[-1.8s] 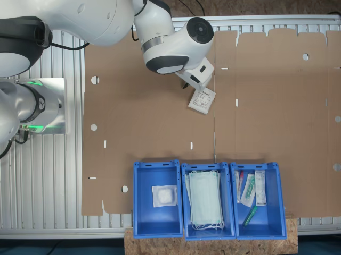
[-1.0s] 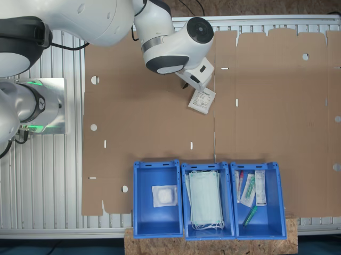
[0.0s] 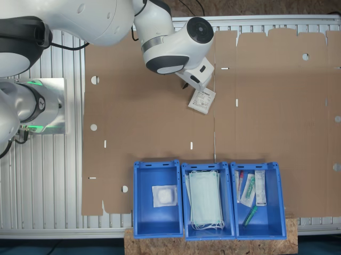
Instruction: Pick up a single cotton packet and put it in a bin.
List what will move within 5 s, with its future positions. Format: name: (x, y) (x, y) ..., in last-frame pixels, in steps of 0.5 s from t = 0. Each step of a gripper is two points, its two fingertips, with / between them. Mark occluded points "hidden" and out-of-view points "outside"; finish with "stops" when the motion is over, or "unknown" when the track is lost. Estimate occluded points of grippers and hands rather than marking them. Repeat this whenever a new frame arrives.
gripper: (185, 88)/(167, 74) (185, 88)/(167, 74) (185, 88)/(167, 74) (185, 88)/(167, 74) (185, 88)/(167, 74) (185, 88)/(167, 74) (185, 88)/(167, 74) (185, 88)/(167, 74) (185, 88)/(167, 74) (185, 88)/(167, 74) (194, 78)/(176, 64)

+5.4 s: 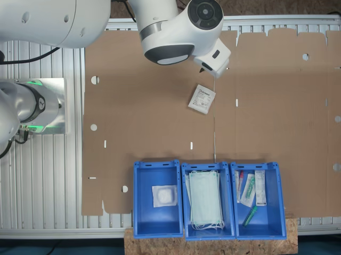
gripper: (202, 71)/(182, 56) (207, 70)/(186, 55) (215, 73)/(191, 60) (218, 80)/(193, 71) (221, 96)/(197, 88) (219, 106)/(194, 99) (216, 107)/(192, 100) (217, 104)/(193, 98) (216, 105)/(193, 99) (214, 107)/(192, 101) (211, 107)/(190, 101)

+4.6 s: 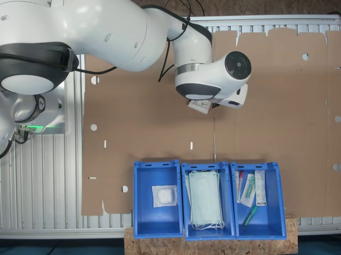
white printed cotton packet: (202, 99) (202, 99) (202, 99) (202, 99) (202, 99) (202, 99) (202, 99) (203, 99) (203, 98) (203, 97) (207, 93)
gripper: (213, 107)/(192, 101) (211, 107)/(190, 101) (212, 108)/(191, 101) (212, 108)/(191, 101) (212, 108)/(191, 101) (212, 108)/(191, 101) (212, 108)/(191, 101) (207, 106)/(197, 103) (204, 105)/(200, 104) (204, 105)/(200, 104) (206, 100)/(202, 98)

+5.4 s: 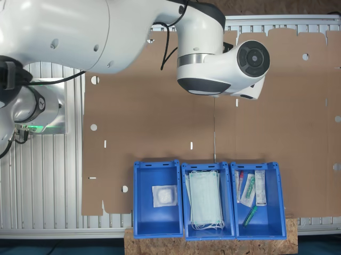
white printed cotton packet: (214, 86) hidden hidden hidden hidden hidden hidden hidden (163, 178) stops
gripper: (214, 91)/(209, 89) (213, 88)/(208, 87) (195, 114)/(189, 113) (178, 168)/(172, 167) (165, 201)/(160, 200) (166, 205)/(160, 205) (167, 205)/(162, 206) (168, 205)/(163, 206) (179, 203)/(152, 209) stops

